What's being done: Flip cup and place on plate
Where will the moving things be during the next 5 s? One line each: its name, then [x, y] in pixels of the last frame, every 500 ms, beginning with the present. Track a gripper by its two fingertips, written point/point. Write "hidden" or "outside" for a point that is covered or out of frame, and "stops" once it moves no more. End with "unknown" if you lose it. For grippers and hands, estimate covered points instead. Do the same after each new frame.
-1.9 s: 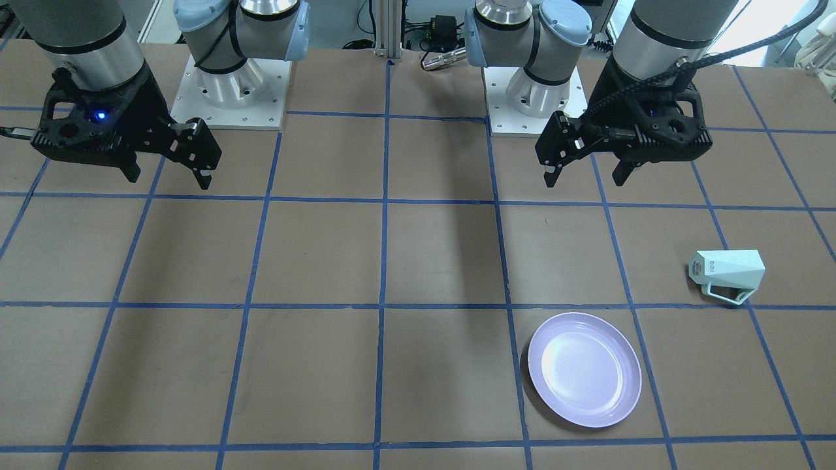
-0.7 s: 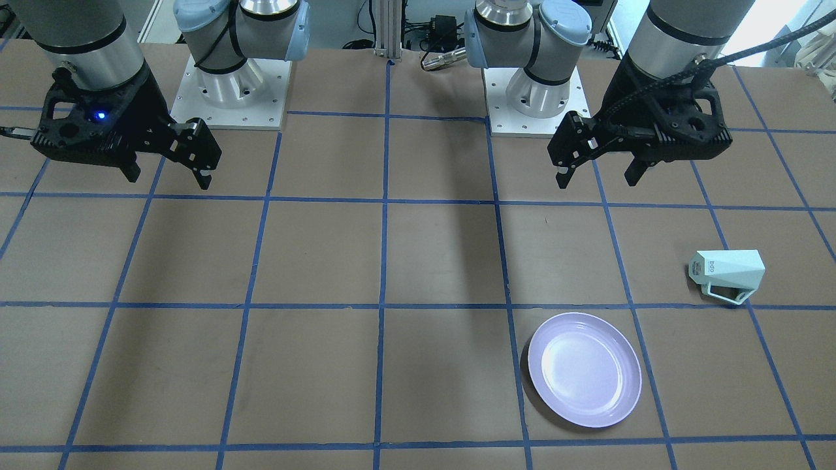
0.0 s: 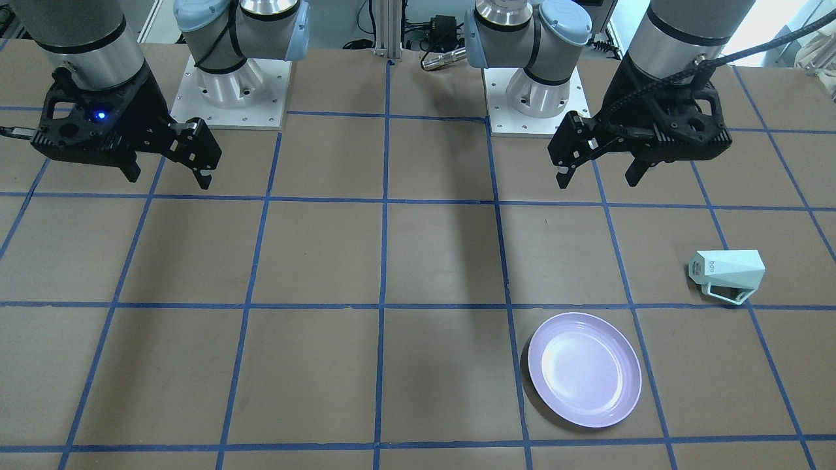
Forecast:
robot's left gripper: [625, 184]/[562, 186] [663, 188]/[602, 192] [721, 187]/[660, 190] [767, 179]/[712, 185] [801, 184]/[746, 184] [832, 195]/[779, 191] outside/[802, 203] outside/[818, 214] outside/[818, 222] outside/[807, 228] [826, 254]/[796, 239]

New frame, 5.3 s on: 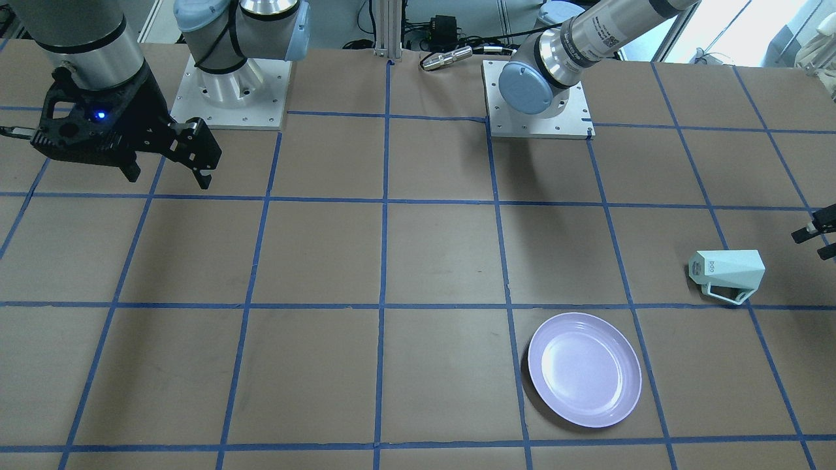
robot's left gripper: [819, 255]/[795, 240] [801, 258]/[789, 242] [782, 265]/[776, 248] [769, 271]/[768, 253] [756, 273]/[759, 255] [746, 272]/[752, 255] [741, 273]/[747, 254] [737, 274]/[742, 254] [733, 274]/[736, 257] [729, 270]/[730, 264] [729, 269]/[730, 265]

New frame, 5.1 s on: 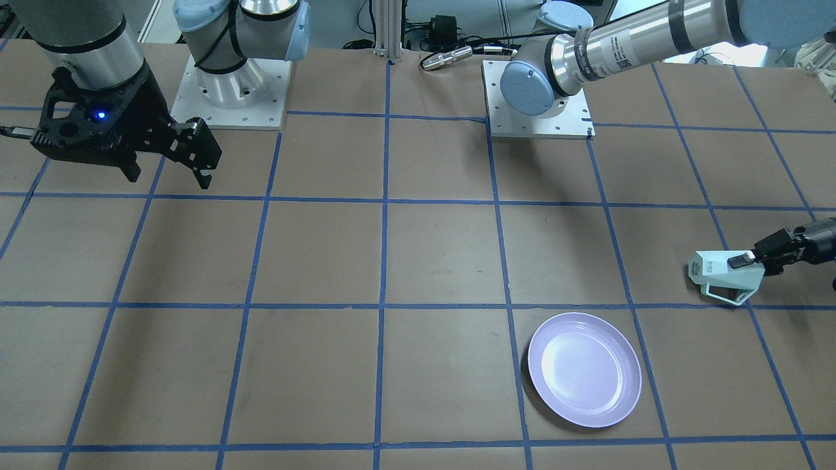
mint green faceted cup: [726, 273] [730, 276] [731, 277] [732, 277] [732, 275] [731, 272] [730, 268] [710, 270] [687, 272] [667, 282] [656, 300]
robot's left gripper: [728, 269]/[729, 265] [729, 268]/[730, 265] [730, 268]/[731, 266] [733, 268]/[734, 266] [729, 265]/[730, 262] [725, 261]/[725, 258] [726, 258]/[725, 255] [707, 258]/[705, 255] [678, 263]/[676, 262] [651, 273]/[647, 271] [636, 288]/[631, 287]

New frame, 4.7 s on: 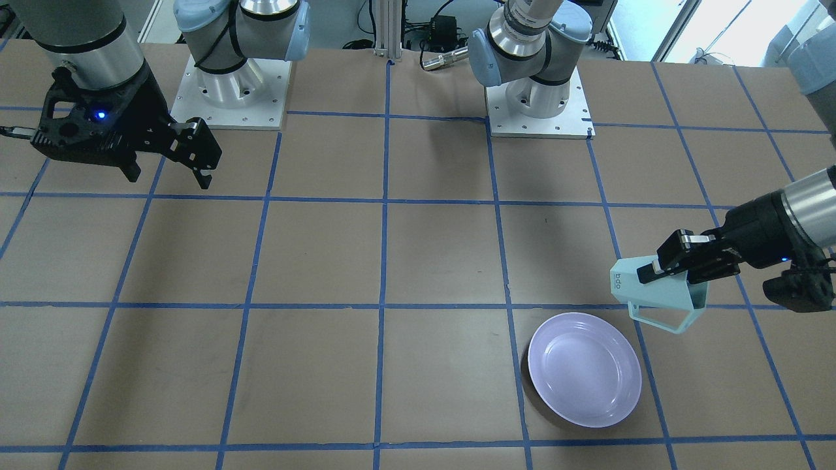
mint green faceted cup: [660, 289] [651, 309] [630, 328] [616, 343] [612, 353] [610, 364] [609, 375] [604, 374] [600, 371] stops
robot's left gripper: [643, 279]/[639, 278] [629, 298]/[624, 296] [605, 315]/[599, 313] [590, 328]/[584, 326] [590, 338]/[584, 337] [591, 350]/[585, 349] [587, 361]/[581, 359] [579, 359]/[573, 358] [578, 358]/[570, 356] [596, 359]/[553, 348] [605, 355]/[552, 344]

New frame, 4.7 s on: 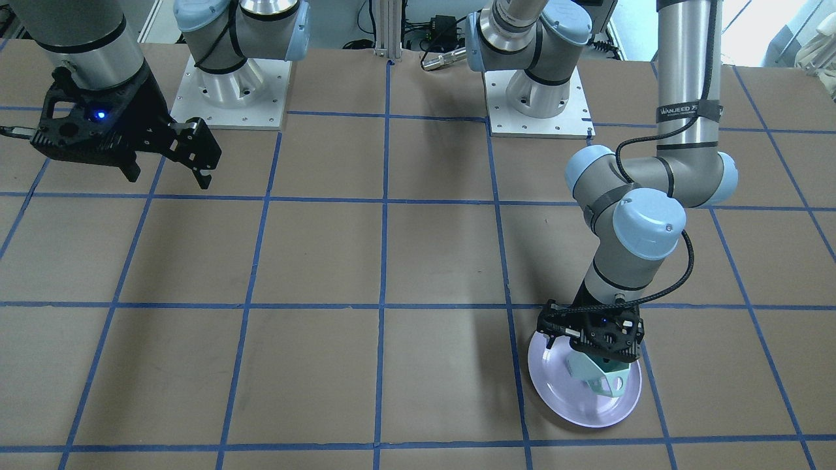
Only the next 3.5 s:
robot's left gripper: [602, 358]/[550, 346] [606, 349]/[553, 338] [617, 326]/[561, 320] [624, 296]/[564, 295] [619, 254]/[557, 253] [620, 208]/[556, 206] [612, 184]/[550, 182] [613, 182]/[553, 184]

